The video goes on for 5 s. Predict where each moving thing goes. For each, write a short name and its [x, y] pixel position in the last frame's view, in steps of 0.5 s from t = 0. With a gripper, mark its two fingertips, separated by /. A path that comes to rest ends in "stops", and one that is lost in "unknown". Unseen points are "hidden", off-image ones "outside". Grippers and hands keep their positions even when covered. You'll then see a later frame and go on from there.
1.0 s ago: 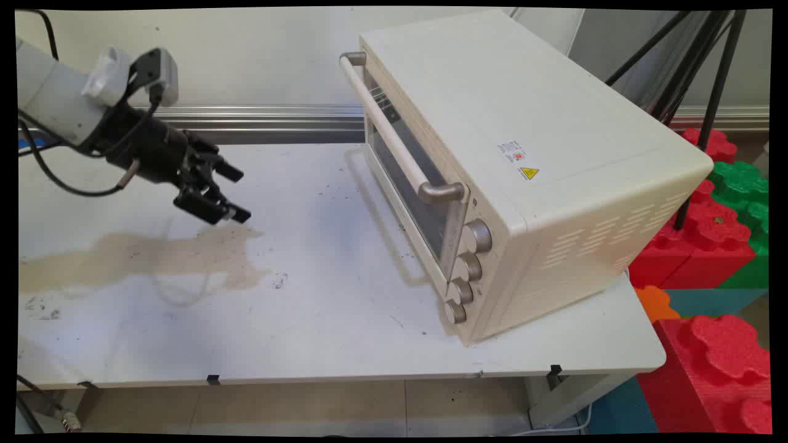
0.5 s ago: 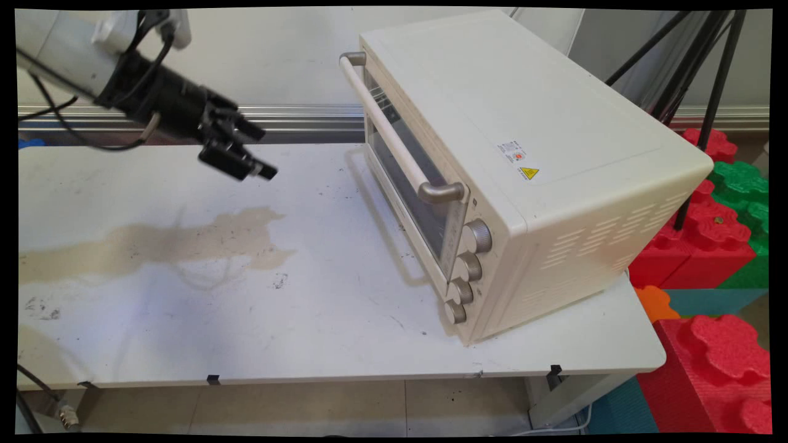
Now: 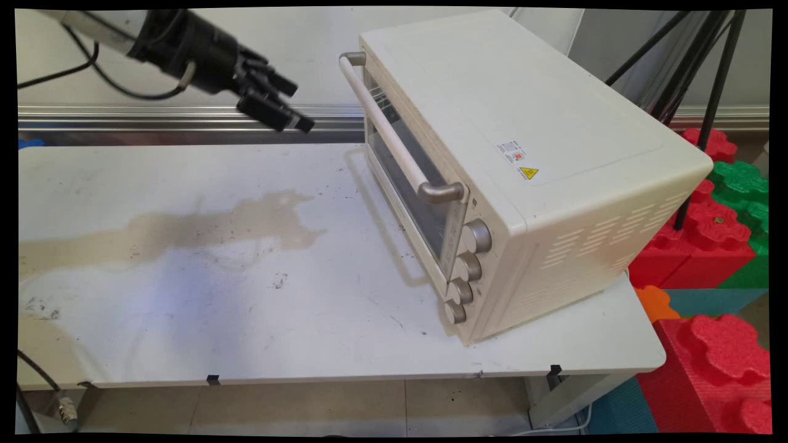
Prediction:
toaster oven glass door with handle: [404, 164] [404, 164] [404, 164] [404, 164] [403, 164] [402, 164] [401, 165] [387, 171] [368, 183] [351, 197] [343, 207]
black robot gripper: [311, 127]/[294, 91] [353, 96]/[333, 61] [372, 91]/[354, 64] [387, 92]/[371, 74] [396, 97]/[381, 85] [397, 108]/[384, 97] [398, 120]/[386, 108] [381, 139]/[370, 128] [348, 169]/[339, 157] [316, 199]/[309, 185] [299, 220]/[294, 206]

